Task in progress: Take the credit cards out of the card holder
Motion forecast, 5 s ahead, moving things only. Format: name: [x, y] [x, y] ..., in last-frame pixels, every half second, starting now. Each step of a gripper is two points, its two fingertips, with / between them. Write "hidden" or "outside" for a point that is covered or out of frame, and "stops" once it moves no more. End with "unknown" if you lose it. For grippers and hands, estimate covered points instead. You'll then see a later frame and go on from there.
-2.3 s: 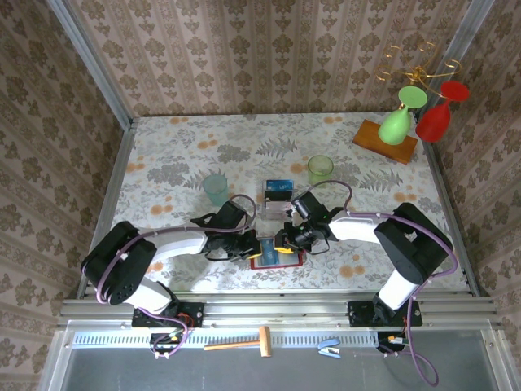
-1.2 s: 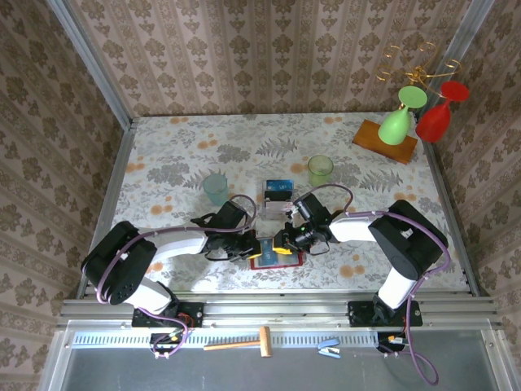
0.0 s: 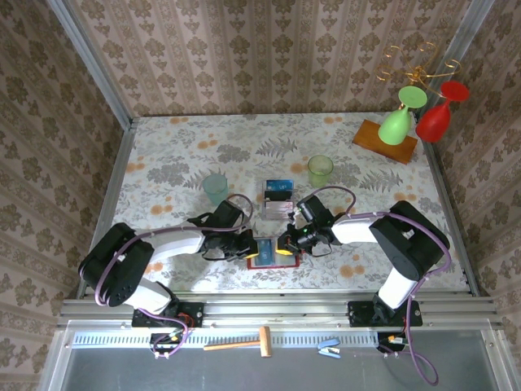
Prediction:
robot's right gripper: [277, 249]/[277, 249] [275, 248]/[278, 249] [265, 248]/[269, 250] [263, 249]/[268, 251] [265, 250]/[271, 252] [266, 248]/[273, 251] [267, 244]/[273, 247] [268, 246]/[274, 248] stops

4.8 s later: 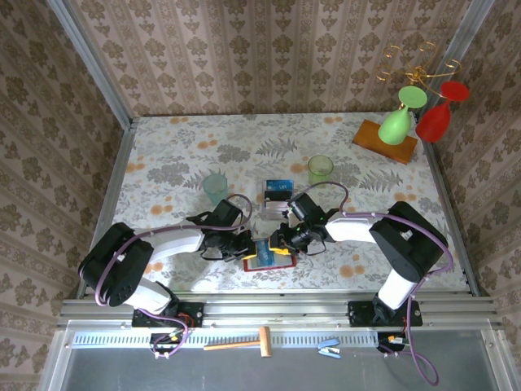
blue credit card: [265, 253] [265, 253] [265, 253] [264, 253] [264, 254] [265, 253] [271, 252] [276, 247] [277, 236] [283, 217] [284, 197]
robot's left gripper: [255, 254]/[255, 254] [255, 254]/[255, 254] [255, 254]/[255, 254] [255, 254]/[255, 254] [255, 254]/[255, 254] [255, 254]/[255, 254] [255, 254]/[255, 254] [253, 255]/[254, 255] [249, 237]/[250, 236] [236, 232]/[237, 231] [226, 227]/[230, 224]
robot's right gripper: [270, 248]/[276, 250] [269, 249]/[274, 251] [269, 249]/[274, 251] [268, 251]/[274, 253] [267, 253]/[272, 255] [270, 252]/[272, 253] [277, 250]/[279, 250] [283, 248]/[284, 248] [281, 233]/[281, 233] [289, 214]/[289, 213] [291, 194]/[291, 194]

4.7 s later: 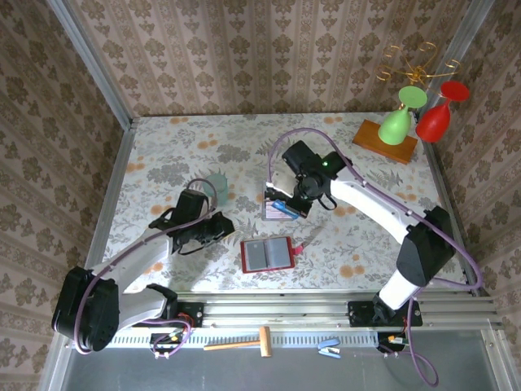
blue credit card: [286, 209] [282, 188] [282, 186] stops
robot's left gripper: [233, 230]/[234, 229] [224, 226]/[230, 223] [222, 227]/[228, 222] [221, 227]/[226, 222] [219, 227]/[225, 222] [220, 227]/[225, 222] [222, 227]/[227, 223] [231, 235]/[234, 232] [239, 252]/[240, 252] [241, 254]/[242, 254] [242, 257]/[242, 257]
robot's right gripper: [290, 207]/[291, 206] [289, 187]/[289, 187] [284, 177]/[284, 176] [284, 183]/[284, 182] [284, 184]/[284, 180] [283, 165]/[284, 158] [281, 176]/[284, 169] [272, 192]/[278, 187] [268, 220]/[273, 220] [259, 238]/[264, 238] [257, 245]/[262, 245]

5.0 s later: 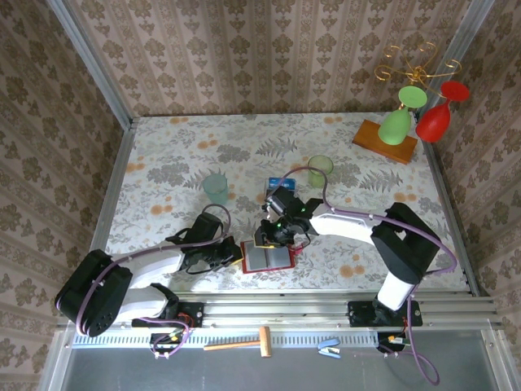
robot's left gripper: [242, 257]/[242, 257] [243, 255]/[243, 255] [242, 257]/[242, 257] [243, 257]/[243, 257] [244, 256]/[244, 256] [247, 247]/[247, 247] [251, 248]/[255, 246] [252, 249]/[257, 247] [255, 250]/[258, 248] [257, 248]/[259, 247] [260, 244]/[264, 242]
robot's right gripper: [257, 244]/[262, 245] [254, 250]/[259, 250] [254, 255]/[261, 256] [257, 256]/[264, 257] [261, 255]/[268, 256] [263, 254]/[269, 256] [263, 253]/[268, 255] [263, 252]/[268, 254] [263, 252]/[268, 254] [264, 250]/[269, 253] [274, 242]/[280, 245]

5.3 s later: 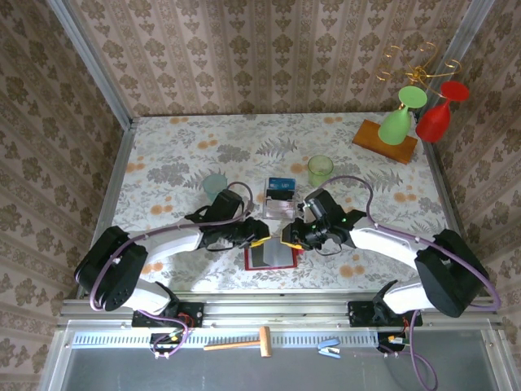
robot's left gripper: [265, 239]/[270, 236] [276, 241]/[283, 237] [284, 241]/[291, 237] [278, 238]/[285, 234] [262, 244]/[269, 240] [254, 249]/[261, 245] [250, 253]/[257, 249] [250, 254]/[256, 251] [249, 254]/[255, 251] [246, 253]/[251, 250] [253, 249]/[256, 247]
robot's right gripper: [282, 240]/[288, 243] [290, 235]/[297, 238] [294, 236]/[301, 239] [290, 238]/[297, 241] [278, 250]/[280, 250] [275, 254]/[277, 254] [275, 253]/[277, 254] [268, 251]/[270, 252] stops

